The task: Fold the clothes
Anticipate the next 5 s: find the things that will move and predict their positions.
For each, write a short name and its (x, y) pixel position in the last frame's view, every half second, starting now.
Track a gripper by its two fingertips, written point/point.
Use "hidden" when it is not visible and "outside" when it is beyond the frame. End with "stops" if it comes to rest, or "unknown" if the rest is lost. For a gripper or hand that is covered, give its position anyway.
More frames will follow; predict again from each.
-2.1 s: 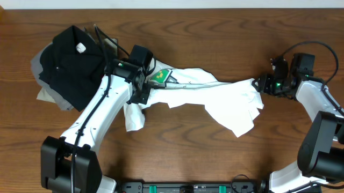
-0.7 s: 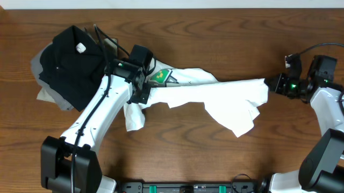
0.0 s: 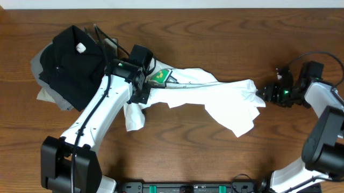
white robot-print T-shirt: (199, 96) (199, 96) (201, 96) (203, 94) (203, 94) (203, 96) (200, 96) (200, 96) (203, 93) (212, 76) (209, 76)
robot's left gripper: (134, 95)/(135, 96) (134, 95)/(135, 96) (134, 96)/(134, 96) (133, 97)/(134, 97) (133, 96)/(139, 97) (152, 98)/(164, 108) (162, 108)/(170, 121) (153, 104)/(154, 104) (141, 86)/(142, 86) (124, 51)/(124, 51) (106, 33)/(107, 33)
robot's right gripper: (256, 94)/(265, 97) (253, 93)/(253, 93) (258, 86)/(258, 86) (272, 78)/(272, 78) (265, 77)/(265, 77) (264, 76)/(264, 76) (264, 76)/(264, 76) (264, 76)/(264, 76) (265, 74)/(265, 74) (291, 45)/(291, 45) outside

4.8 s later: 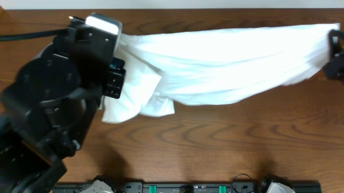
white robot-print T-shirt: (207, 69) (212, 87) (222, 72) (225, 68) (228, 75) (236, 49) (227, 27) (224, 59) (228, 69) stops
robot's left gripper: (106, 33)/(107, 34) (109, 41)/(110, 42) (140, 19)/(141, 19) (139, 28)/(140, 28) (126, 19)/(127, 19) outside outside (130, 31)/(137, 39) (140, 56)/(156, 65) (142, 86)/(162, 91) (152, 103)/(166, 107)
robot's right gripper: (333, 32)/(333, 32) outside outside outside outside outside outside (326, 39)/(340, 41) (316, 45)/(336, 53) (291, 66)/(306, 75) (283, 69)/(296, 78)

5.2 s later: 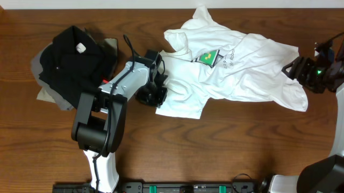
white robot-print T-shirt: (228, 69) (228, 69) (228, 69) (228, 69) (224, 71) (210, 81) (205, 84) stops
robot's left gripper: (158, 107)/(160, 107) (132, 119)/(132, 119) (144, 105)/(159, 107) (152, 103)/(165, 106) (162, 105)/(162, 105) (128, 117)/(128, 117) (126, 115)/(126, 115) stops
robot's right gripper: (283, 69)/(296, 78) (288, 76)/(305, 88) (292, 90)/(306, 102) (290, 87)/(303, 100) (289, 86)/(301, 99) (288, 86)/(301, 99) (281, 76)/(290, 83) (272, 71)/(280, 80) (283, 61)/(283, 61) (283, 61)/(283, 61) (283, 61)/(288, 69)

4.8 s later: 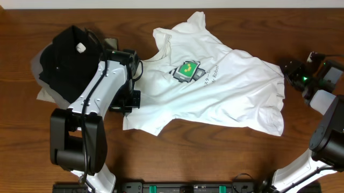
white robot-print T-shirt: (206, 84) (206, 84) (208, 82) (210, 79) (210, 79) (210, 79) (210, 79) (210, 79) (214, 81) (220, 83) (220, 84)
robot's left gripper: (126, 115)/(126, 115) (126, 114)/(127, 114) (126, 114)/(127, 114) (126, 114)/(127, 114) (125, 113)/(128, 113) (121, 99)/(133, 99) (120, 97)/(133, 98) stops
robot's right gripper: (279, 60)/(283, 66) (278, 63)/(283, 70) (287, 47)/(287, 47) (307, 25)/(312, 36) (274, 69)/(279, 78) (274, 85)/(283, 93) (272, 81)/(281, 88) (267, 82)/(272, 87) (281, 84)/(281, 84) (293, 93)/(294, 94) (307, 90)/(313, 97)

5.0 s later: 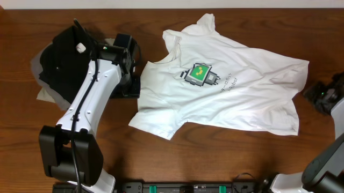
white robot-print T-shirt: (220, 84) (220, 84) (223, 81) (223, 81) (223, 81) (223, 81) (223, 81) (226, 83) (233, 88) (235, 90) (234, 93)
robot's left gripper: (121, 96)/(134, 96) (121, 95)/(134, 95) (121, 94)/(134, 95) (120, 95)/(136, 95) (134, 116)/(149, 116) (143, 132)/(153, 132) (148, 132)/(148, 132) (142, 140)/(143, 140) (134, 145)/(135, 145) (145, 133)/(161, 135) (155, 133)/(156, 133)
robot's right gripper: (307, 90)/(313, 97) (296, 84)/(296, 84) (307, 62)/(307, 62) (318, 40)/(322, 49) (324, 77)/(334, 91) (297, 115)/(305, 127) (296, 125)/(299, 130) (313, 122)/(313, 122) (327, 139)/(327, 139) (328, 138)/(328, 138) (327, 136)/(327, 136)

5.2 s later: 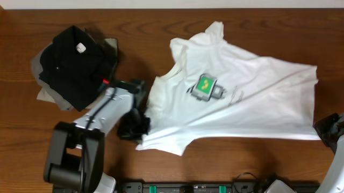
white robot-print T-shirt: (228, 95) (219, 108) (219, 108) (219, 108) (219, 108) (219, 108) (219, 108) (217, 108) (216, 107) stops
robot's left gripper: (141, 144)/(141, 144) (125, 145)/(132, 143) (125, 126)/(131, 125) (135, 94)/(144, 94) (147, 81)/(156, 83) (161, 76)/(170, 79) (164, 69)/(171, 72) (164, 71)/(164, 71) (141, 70)/(147, 71) (146, 61)/(158, 63) (162, 73)/(167, 74)
robot's right gripper: (327, 137)/(327, 137) (324, 136)/(328, 143) (319, 108)/(321, 111) (290, 85)/(294, 91) (288, 88)/(289, 88) (289, 85)/(289, 86) (289, 85)/(289, 86) (289, 86)/(289, 86) stops

